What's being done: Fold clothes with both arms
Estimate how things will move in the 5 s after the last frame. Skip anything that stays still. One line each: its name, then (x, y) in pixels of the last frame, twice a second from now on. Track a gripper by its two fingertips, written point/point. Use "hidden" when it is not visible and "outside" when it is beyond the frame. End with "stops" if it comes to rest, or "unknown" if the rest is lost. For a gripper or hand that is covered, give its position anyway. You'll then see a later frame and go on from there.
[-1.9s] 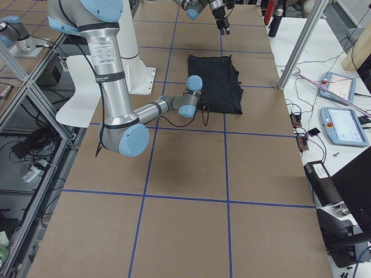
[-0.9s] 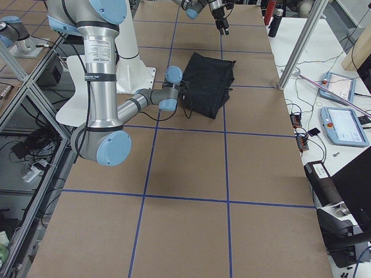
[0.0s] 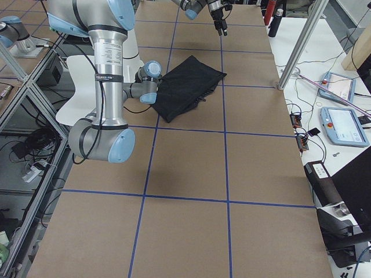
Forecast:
black folded shirt: (186, 87) (186, 87) (186, 87) (186, 87) (186, 87) (186, 87) (186, 87) (188, 86) (194, 84) (201, 83) (206, 82)
robot's left gripper: (220, 36)/(225, 36) (214, 36)/(218, 36) (199, 44)/(204, 45) (191, 52)/(196, 54) (189, 55)/(193, 58) (188, 57)/(191, 59) (189, 58)/(189, 58) (195, 54)/(195, 54) (211, 54)/(211, 54) (225, 58)/(225, 58) (239, 62)/(239, 62)
robot's right gripper: (136, 80)/(135, 83) (156, 71)/(153, 84) (180, 68)/(176, 82) (186, 68)/(182, 82) (186, 67)/(183, 82) (186, 67)/(183, 82) (187, 67)/(183, 82) (188, 67)/(184, 82) (188, 67)/(185, 82) stops

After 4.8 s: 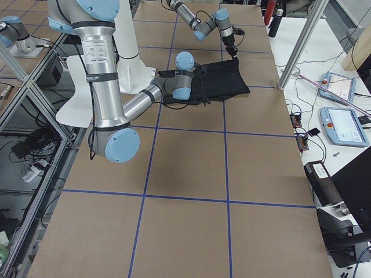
robot's left gripper: (234, 60)/(234, 60) (244, 63)/(244, 63) (246, 64)/(246, 64) (246, 56)/(249, 57) (243, 47)/(246, 49) stops
robot's right gripper: (190, 68)/(186, 83) (191, 69)/(187, 83) (191, 69)/(188, 84) (192, 71)/(189, 86) (187, 74)/(187, 87) (177, 82)/(179, 92) (173, 85)/(176, 94) (172, 89)/(175, 97) (170, 91)/(174, 98) stops

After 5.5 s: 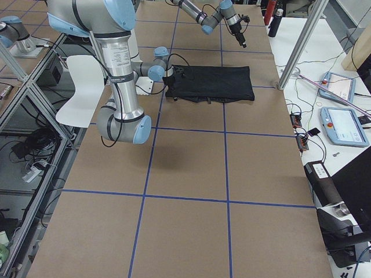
robot's right gripper: (173, 94)/(177, 101) (176, 98)/(179, 106) (180, 90)/(184, 98) (184, 88)/(188, 96) (184, 92)/(188, 100) (184, 94)/(188, 101) (186, 97)/(189, 105) (188, 101)/(192, 109) (194, 94)/(198, 103) (203, 86)/(206, 94) (203, 90)/(207, 98)

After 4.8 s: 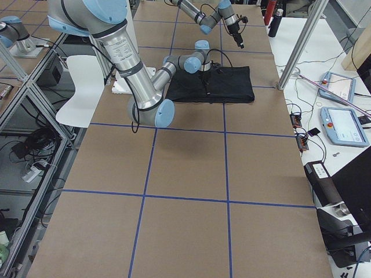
robot's right gripper: (204, 88)/(208, 96) (201, 92)/(205, 100) (199, 96)/(203, 104) (200, 98)/(203, 106) (200, 100)/(204, 108) (202, 101)/(205, 109) (208, 94)/(212, 102) (215, 91)/(219, 100) (220, 93)/(223, 102) (223, 96)/(226, 105) (226, 101)/(230, 109)

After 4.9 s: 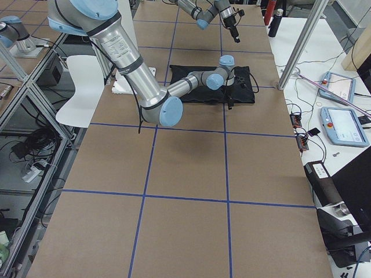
robot's left gripper: (236, 42)/(238, 43) (236, 41)/(238, 42) (225, 40)/(228, 40) (199, 48)/(203, 47) (178, 59)/(183, 58) (170, 62)/(175, 63) (169, 64)/(173, 64) (169, 65)/(173, 66) stops
robot's right gripper: (225, 100)/(229, 109) (228, 100)/(232, 110) (224, 90)/(227, 101) (208, 83)/(208, 96) (192, 77)/(190, 90) (184, 76)/(182, 89) stops

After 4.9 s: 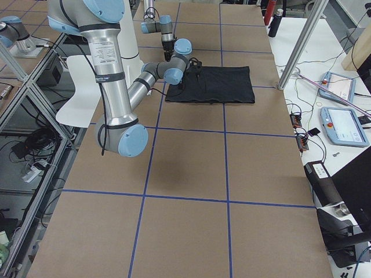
robot's right gripper: (182, 75)/(181, 88) (182, 75)/(181, 88) (182, 76)/(181, 89) (181, 77)/(177, 89) (175, 82)/(171, 93) (173, 89)/(169, 99) (174, 89)/(170, 99) (174, 89)/(170, 99) (173, 91)/(169, 101) stops

